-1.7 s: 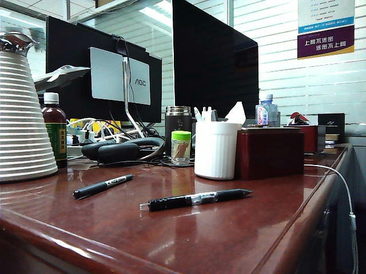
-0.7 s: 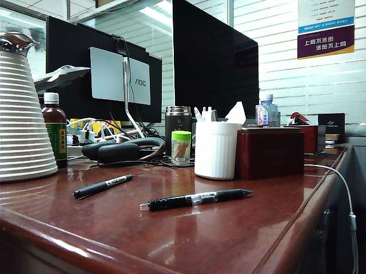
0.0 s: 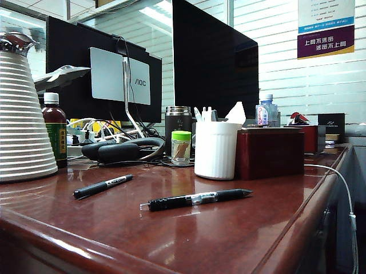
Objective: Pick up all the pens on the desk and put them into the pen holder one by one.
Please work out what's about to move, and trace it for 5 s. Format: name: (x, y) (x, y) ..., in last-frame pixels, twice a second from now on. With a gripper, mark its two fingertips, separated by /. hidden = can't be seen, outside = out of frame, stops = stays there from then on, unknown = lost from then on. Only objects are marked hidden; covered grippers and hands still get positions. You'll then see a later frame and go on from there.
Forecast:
black retractable gel pen: (197, 199) (197, 199) (197, 199) (197, 199) (197, 199) (197, 199) (204, 199) (210, 199) (199, 155) (194, 63) (201, 41)
robot's left gripper: outside outside (10, 70)/(50, 47) (56, 148)/(98, 139) (75, 135)/(115, 123) (73, 136)/(114, 125) (73, 137)/(114, 125) (72, 138)/(112, 127) (70, 141)/(110, 130) (69, 142)/(110, 131) (71, 139)/(112, 128)
robot's right gripper: outside outside/(311, 4) (231, 71)/(251, 81) (226, 142)/(241, 139) (205, 169)/(219, 159) (217, 182)/(218, 167) (206, 210)/(206, 191) (208, 208)/(208, 202) (194, 189)/(195, 188) (164, 27)/(167, 29) (207, 40)/(210, 41)

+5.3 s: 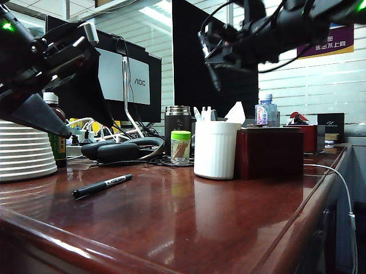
black retractable gel pen: (209, 62) (206, 93) (203, 104) (203, 125) (201, 128) stops
black marker with white label: (103, 187) (103, 187) (103, 187) (103, 187) (103, 187) (103, 187) (103, 187) (103, 187) (114, 188) (127, 189) (127, 189)
robot's left gripper: (71, 136)/(112, 126) (69, 135)/(109, 128) (69, 135)/(109, 128) (69, 135)/(109, 128) (78, 123)/(117, 116) (105, 156)/(145, 149) (91, 179)/(135, 173) (93, 189)/(136, 184) (118, 187)/(126, 186) (130, 184)/(130, 184) (123, 184)/(160, 170)
robot's right gripper: (206, 65)/(209, 66) (203, 101)/(206, 102) (203, 108)/(208, 110) (195, 104)/(209, 109) outside outside outside outside outside/(292, 19) outside/(279, 12) outside/(280, 14)

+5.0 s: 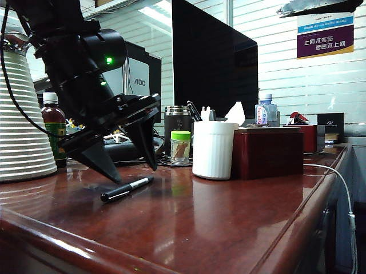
black marker with white label: (127, 189) (127, 189) (127, 189) (133, 179) (156, 136) (192, 83) (221, 64) (225, 81) (224, 95) (227, 109) (230, 107)
robot's left gripper: (124, 184)/(158, 171) (127, 187)/(166, 181) (119, 190)/(155, 189) (141, 191)/(143, 191) (164, 160)/(166, 159) (213, 62)/(215, 61) (227, 60)/(229, 59) (232, 73)/(233, 72) (227, 89)/(228, 88) (230, 103)/(231, 102) (225, 105)/(236, 100)
robot's right gripper: outside/(280, 14) outside/(277, 9) outside/(277, 9) outside/(278, 11) outside/(279, 13) outside/(281, 15) outside/(280, 11) (285, 3)/(294, 16) stops

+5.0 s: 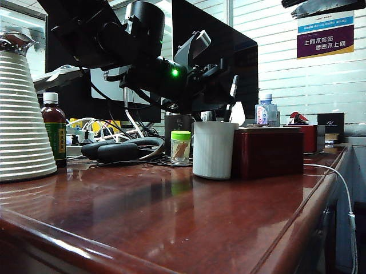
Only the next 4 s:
black marker with white label: (230, 107) (226, 114) stops
robot's left gripper: (225, 105)/(236, 100) (223, 80)/(239, 71) outside outside outside (9, 97)/(9, 97) (6, 142)/(6, 142) outside outside
robot's right gripper: (285, 4)/(294, 15) (285, 4)/(294, 15) outside outside outside outside outside outside outside

